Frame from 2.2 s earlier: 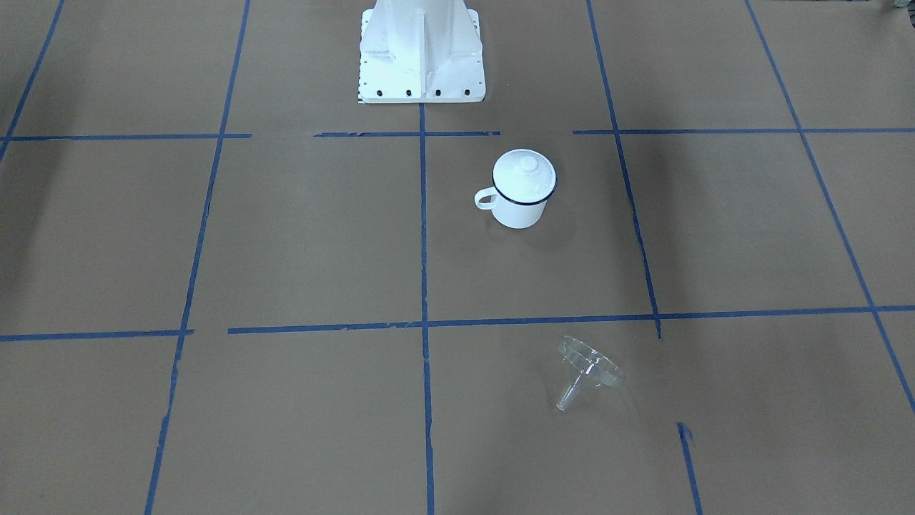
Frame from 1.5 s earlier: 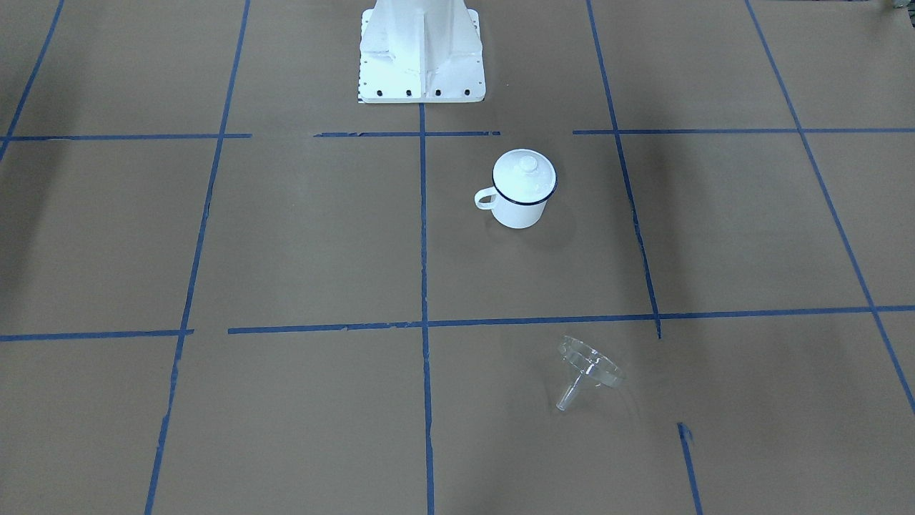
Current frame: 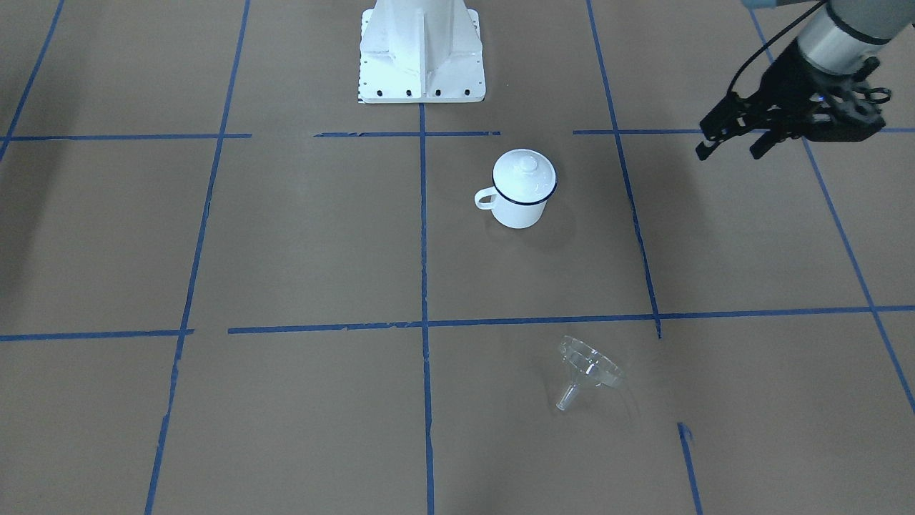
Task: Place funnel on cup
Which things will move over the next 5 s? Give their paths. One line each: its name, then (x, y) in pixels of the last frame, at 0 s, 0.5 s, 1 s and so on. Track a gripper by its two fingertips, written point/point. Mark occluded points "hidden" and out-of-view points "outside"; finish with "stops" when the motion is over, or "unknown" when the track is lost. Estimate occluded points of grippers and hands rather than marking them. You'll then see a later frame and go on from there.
white round lid: (525, 175) (525, 175) (525, 175) (525, 175) (525, 175) (525, 174) (526, 173) (540, 169) (566, 164) (585, 173) (603, 183)
robot's left gripper: (706, 157)/(657, 161) (602, 160)/(553, 168) (562, 165)/(518, 173) (552, 166)/(515, 173) (549, 165)/(515, 171) (543, 162)/(513, 168) (536, 162)/(518, 166) (553, 146)/(535, 149) (593, 145)/(573, 149) (629, 151)/(611, 154) (623, 168)/(607, 172)

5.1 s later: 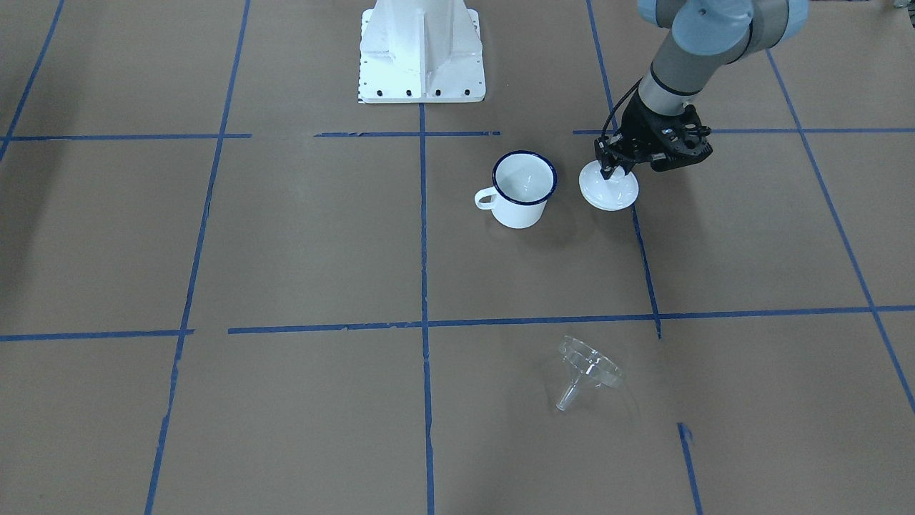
robot's left gripper: (619, 173)/(603, 177) (611, 180)/(595, 183) (617, 179)/(587, 185) (637, 180)/(595, 190) (636, 241)/(604, 262) (627, 317)/(614, 343) (622, 358)/(618, 382) (607, 358)/(604, 379) (597, 357)/(594, 373) (595, 361)/(592, 374) (593, 367)/(590, 378)

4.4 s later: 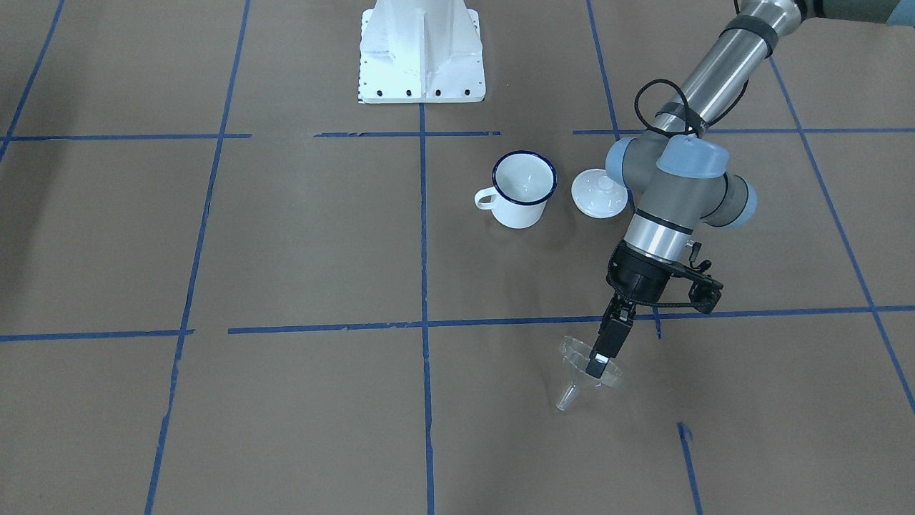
clear funnel: (586, 370) (586, 370) (585, 360) (578, 313) (572, 267) (559, 211) (543, 157) (531, 163) (527, 168) stops
robot's left gripper: (595, 360)/(592, 374) (593, 365)/(591, 377) (588, 374)/(587, 376) (573, 351)/(573, 352) (561, 273)/(560, 274) (548, 203)/(547, 204) (523, 172)/(522, 173) (511, 172)/(510, 173) (510, 187)/(509, 188) (508, 191)/(507, 193) (514, 186)/(503, 198)

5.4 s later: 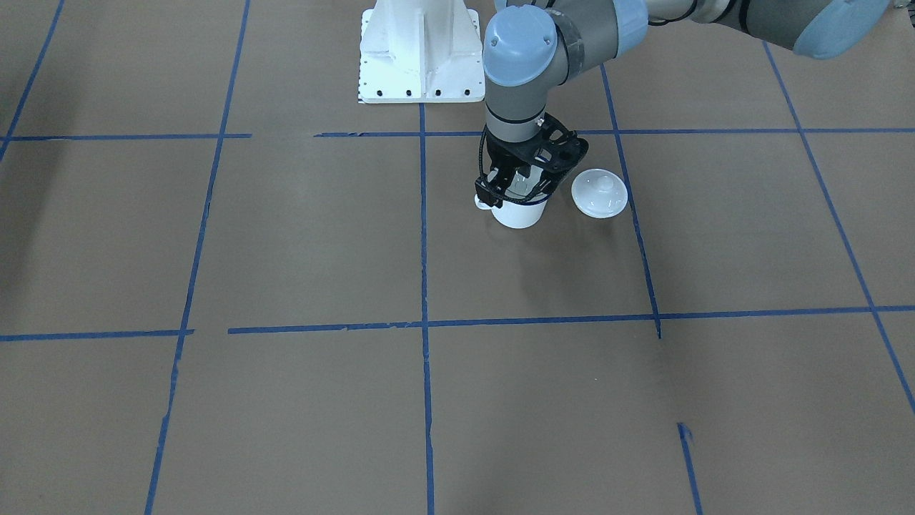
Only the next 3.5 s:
robot's left gripper: (541, 175)/(504, 206) (653, 216)/(600, 233) (864, 248)/(801, 248) outside outside outside outside outside

